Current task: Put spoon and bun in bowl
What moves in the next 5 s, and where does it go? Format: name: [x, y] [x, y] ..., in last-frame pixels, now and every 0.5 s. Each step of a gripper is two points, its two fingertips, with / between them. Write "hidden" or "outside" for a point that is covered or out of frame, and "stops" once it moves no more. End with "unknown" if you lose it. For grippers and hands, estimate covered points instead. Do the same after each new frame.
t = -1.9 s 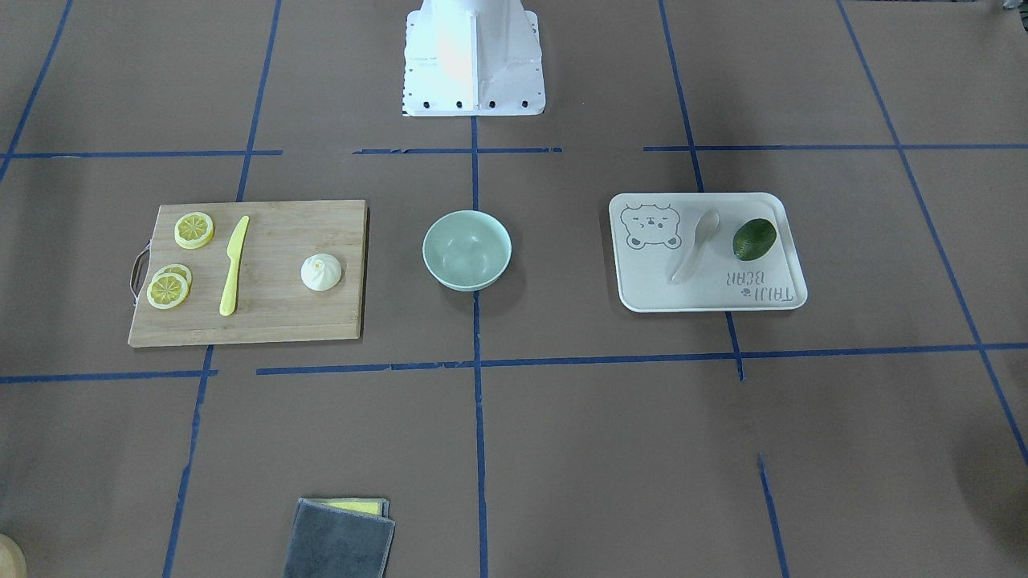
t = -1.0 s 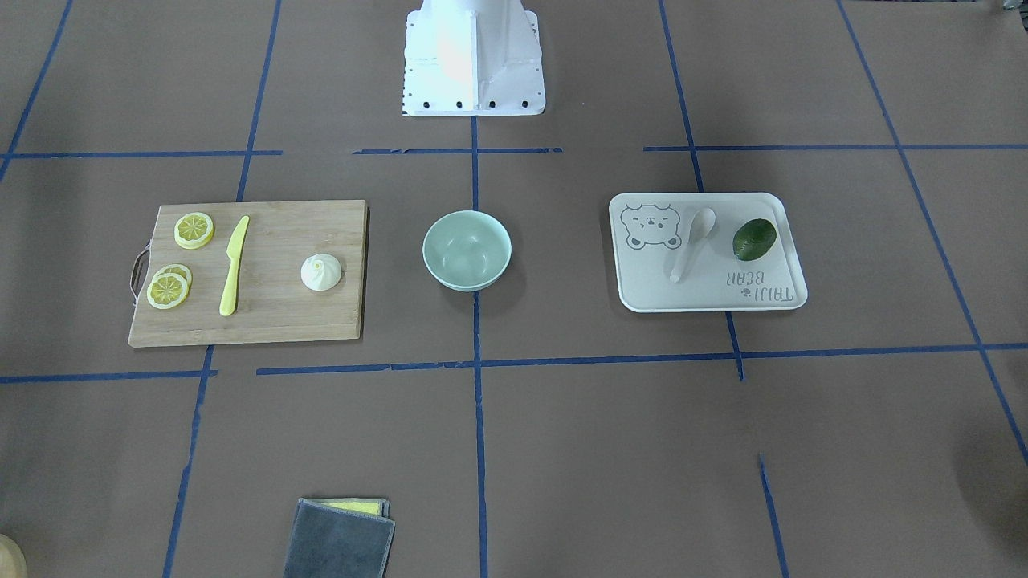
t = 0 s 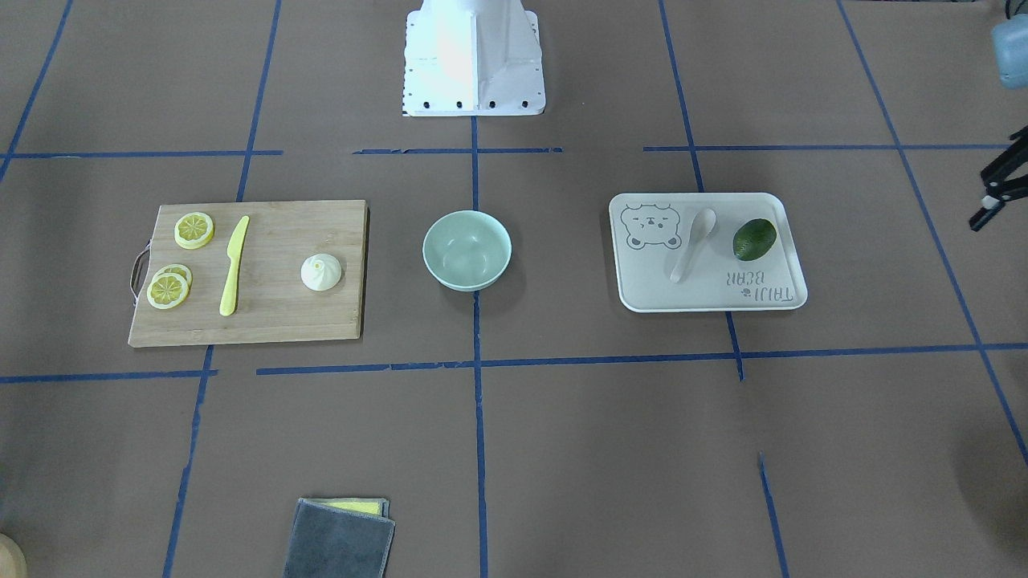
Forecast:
white spoon: [694, 244] [694, 244] [694, 244] [693, 244] [691, 244] [689, 244] [663, 246] [568, 252] [521, 257] [510, 261] [500, 264]
robot's left gripper: outside/[978, 230] [850, 275]/[789, 242] [759, 271]/[706, 243] [718, 259]/[672, 235] [702, 259]/[671, 243] [692, 258]/[677, 251] [666, 252]/[657, 249] [577, 263]/[568, 264] [501, 262]/[493, 265] [505, 257]/[482, 263] [593, 255]/[535, 248]

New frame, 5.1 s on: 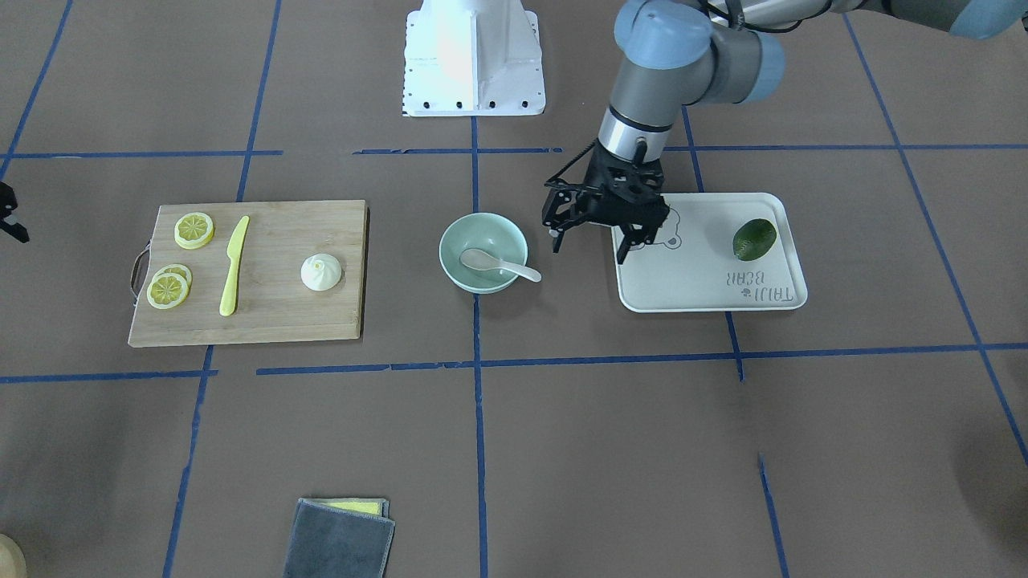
white bun: [321, 271] [321, 271] [321, 271] [321, 271] [330, 271] [339, 270] [370, 266] [422, 257] [474, 249] stops
robot's left gripper: [617, 262]/[559, 251] [848, 300]/[781, 273] outside/[990, 223] outside outside outside outside outside outside outside outside
robot's right gripper: [22, 237]/outside [172, 247]/[100, 276] [273, 242]/[205, 266] [325, 246]/[263, 262] [344, 266]/[295, 280] [335, 275]/[321, 279] [393, 261]/[387, 262] [474, 242]/[468, 243] [494, 236]/[452, 243] [410, 276]/[341, 292] [189, 323]/[105, 351]

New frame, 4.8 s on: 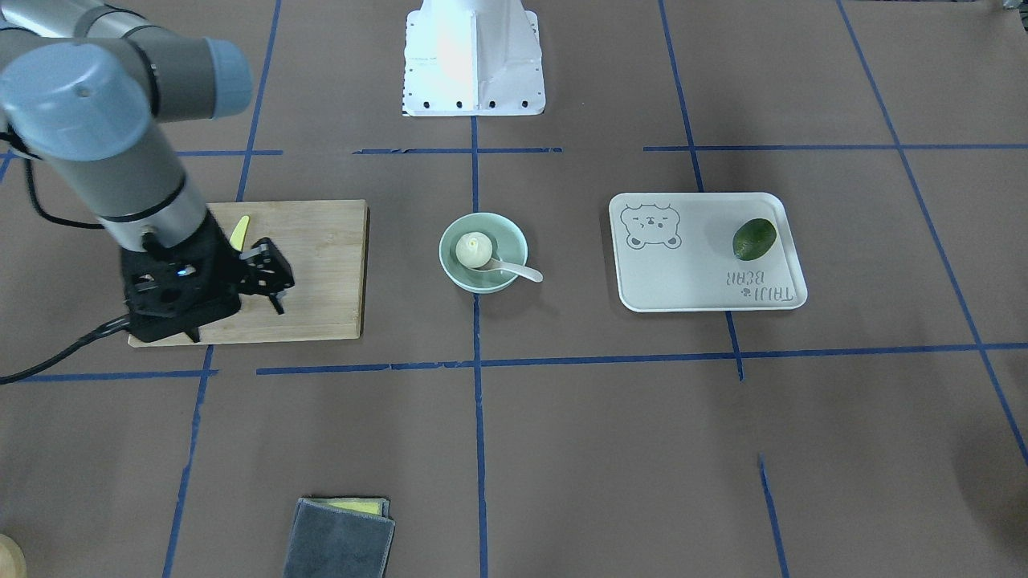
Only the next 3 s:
robot's right gripper: [280, 312]/[202, 336] outside outside outside stops

